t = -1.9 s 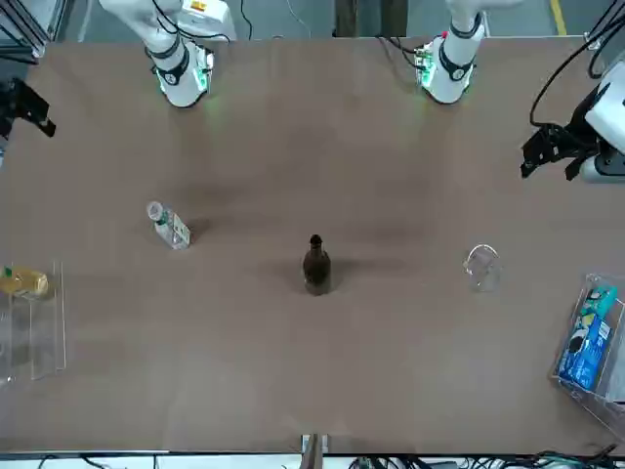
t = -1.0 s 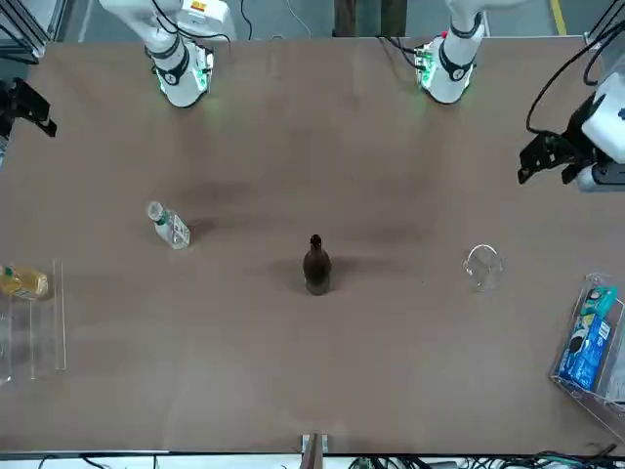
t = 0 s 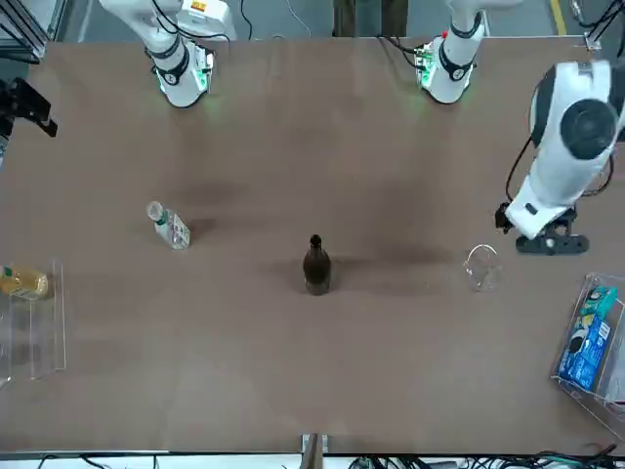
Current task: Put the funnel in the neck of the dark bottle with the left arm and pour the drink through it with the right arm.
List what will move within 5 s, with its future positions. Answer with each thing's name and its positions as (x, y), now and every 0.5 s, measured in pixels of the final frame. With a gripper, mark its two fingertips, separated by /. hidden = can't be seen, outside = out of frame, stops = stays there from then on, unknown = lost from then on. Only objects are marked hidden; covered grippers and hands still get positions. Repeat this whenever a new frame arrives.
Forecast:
clear funnel: (482, 267) hidden hidden hidden hidden hidden hidden (461, 245) (415, 204) (369, 163) (334, 192)
left gripper: (54, 134)/(6, 137) (54, 134)/(6, 137) (54, 134)/(6, 137) (54, 134)/(6, 137) (54, 134)/(6, 137) (54, 134)/(6, 137) (53, 133)/(5, 138) (47, 131)/(2, 142) (51, 139)/(17, 164) (55, 148)/(31, 186) (91, 188)/(78, 230)
right gripper: (504, 232)/(539, 233) (499, 242)/(529, 244) (495, 253)/(518, 255) (491, 262)/(508, 264) (492, 264)/(502, 266) (493, 263)/(500, 265) (490, 256)/(497, 258) (472, 237)/(478, 240) (432, 204)/(438, 207) (393, 170)/(398, 173) (355, 199)/(361, 201)

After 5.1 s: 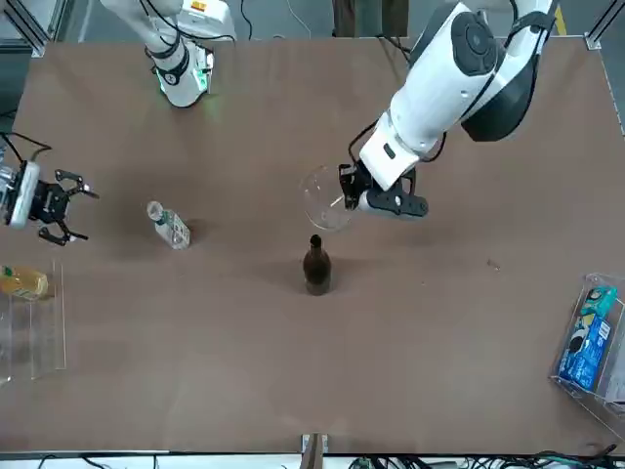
clear funnel: (327, 198) (321, 215) (319, 223) (319, 228) stops
left gripper: (99, 196)/(88, 238) (127, 211)/(120, 250) (143, 212)/(138, 250) (156, 210)/(152, 247) (164, 210)/(160, 246) (169, 211)/(165, 247) (174, 212)/(170, 247) (177, 213)/(174, 247) (179, 214)/(176, 246) stops
right gripper: (348, 204)/(353, 207) (340, 220)/(345, 222) (338, 227)/(344, 229) (339, 233)/(345, 235) (338, 235)/(344, 237) (338, 235)/(344, 237) (337, 235)/(343, 237) (337, 231)/(343, 233) (339, 233)/(345, 234) (338, 235)/(344, 237) (333, 233)/(343, 237)

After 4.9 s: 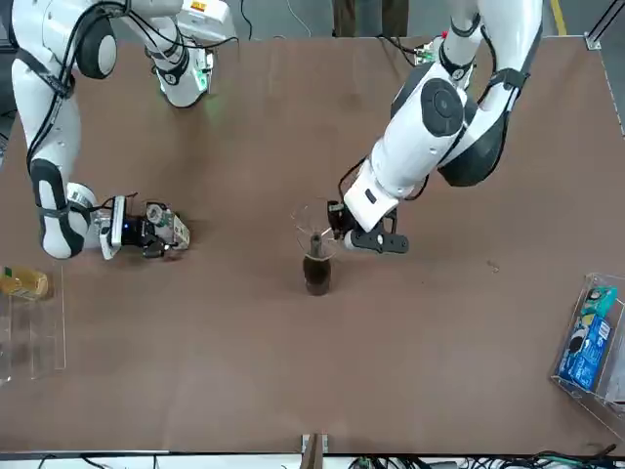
clear plastic drink bottle: (170, 228) (170, 230) (169, 231) (160, 231) (151, 231) (140, 233) (127, 234) (121, 234) (125, 232) (128, 230) (134, 223)
left gripper: (181, 215)/(179, 244) (181, 216)/(179, 242) (180, 216)/(178, 241) (171, 216)/(170, 242) (163, 217)/(162, 243) (151, 218)/(150, 245) (139, 217)/(136, 247) (133, 216)/(129, 247) (137, 212)/(131, 243) (141, 209)/(133, 239) (148, 203)/(139, 232)
right gripper: (336, 235)/(342, 237) (321, 224)/(348, 235) (334, 231)/(375, 245) (348, 228)/(382, 249) (363, 225)/(389, 254) (365, 212)/(376, 254) (349, 207)/(351, 255) (337, 204)/(334, 256) (331, 206)/(328, 258) (326, 208)/(322, 260) (320, 210)/(317, 260)

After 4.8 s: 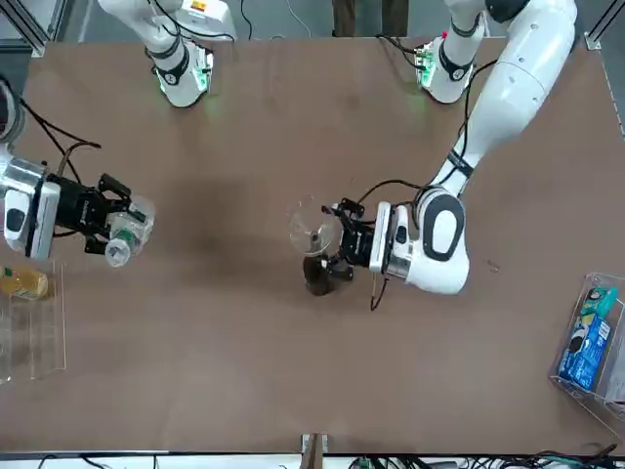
clear plastic drink bottle: (130, 229) (141, 215) (155, 201) (175, 187) (200, 167) (228, 147) (251, 131) (271, 136) (291, 153) (302, 156) (308, 150)
left gripper: (144, 207)/(135, 236) (155, 198)/(145, 224) (169, 187)/(156, 211) (188, 174)/(169, 195) (213, 154)/(191, 171) (239, 132)/(215, 146) (264, 113)/(237, 126) (284, 118)/(258, 128) (303, 134)/(278, 141) (314, 135)/(291, 141) (321, 131)/(296, 136)
right gripper: (322, 209)/(318, 261) (317, 212)/(315, 259) (313, 217)/(312, 256) (312, 225)/(312, 253) stops

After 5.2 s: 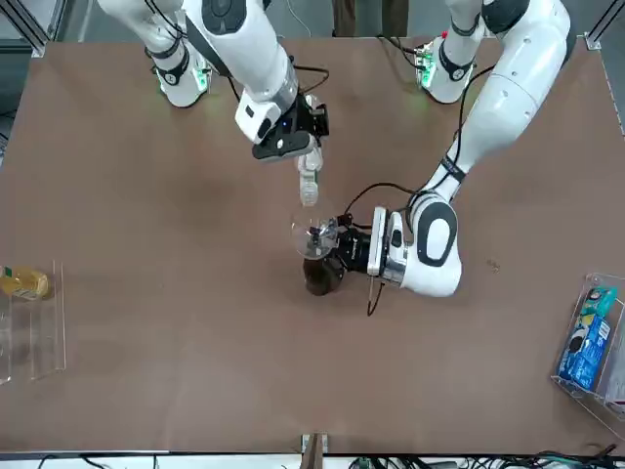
clear plastic drink bottle: (310, 149) (311, 148) (311, 146) (311, 145) (311, 145) (311, 145) (294, 164) (257, 194) (197, 234) (153, 249) (121, 250)
left gripper: (323, 130)/(298, 135) (324, 129)/(299, 134) (324, 128)/(299, 133) (325, 127)/(300, 132) (325, 127)/(300, 132) (325, 127)/(300, 132) (307, 146)/(281, 150) (271, 175)/(244, 182) (211, 213)/(184, 225) (166, 231)/(142, 249) (132, 236)/(113, 265)
right gripper: (311, 230)/(311, 252) (311, 230)/(311, 252) (311, 230)/(311, 252) (311, 230)/(311, 252) (311, 230)/(311, 252) (311, 230)/(311, 252) (315, 222)/(313, 264) (324, 223)/(320, 273) (351, 231)/(344, 277) (394, 230)/(385, 275) (436, 223)/(431, 273)

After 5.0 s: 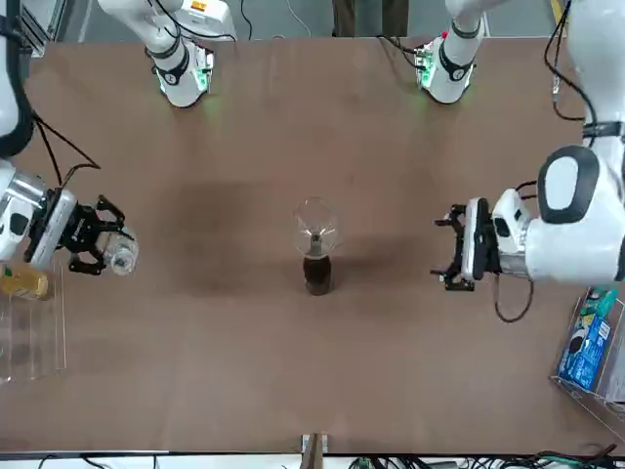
clear plastic drink bottle: (121, 250) (125, 237) (139, 231) (157, 229) (166, 225) (169, 224) (171, 223) stops
left gripper: (132, 236)/(113, 265) (137, 224)/(128, 254) (150, 218)/(146, 246) (167, 216)/(165, 241) (176, 212)/(174, 237) (179, 212)/(177, 237) (180, 212)/(178, 239) (179, 210)/(176, 241) (169, 204)/(168, 245) (158, 200)/(156, 244) (134, 193)/(130, 236)
right gripper: (436, 223)/(431, 273) (447, 201)/(463, 243) (464, 188)/(495, 221) (486, 184)/(526, 208) (511, 188)/(555, 201) (527, 186)/(572, 194) (533, 169)/(580, 175) (535, 177)/(581, 181) stops

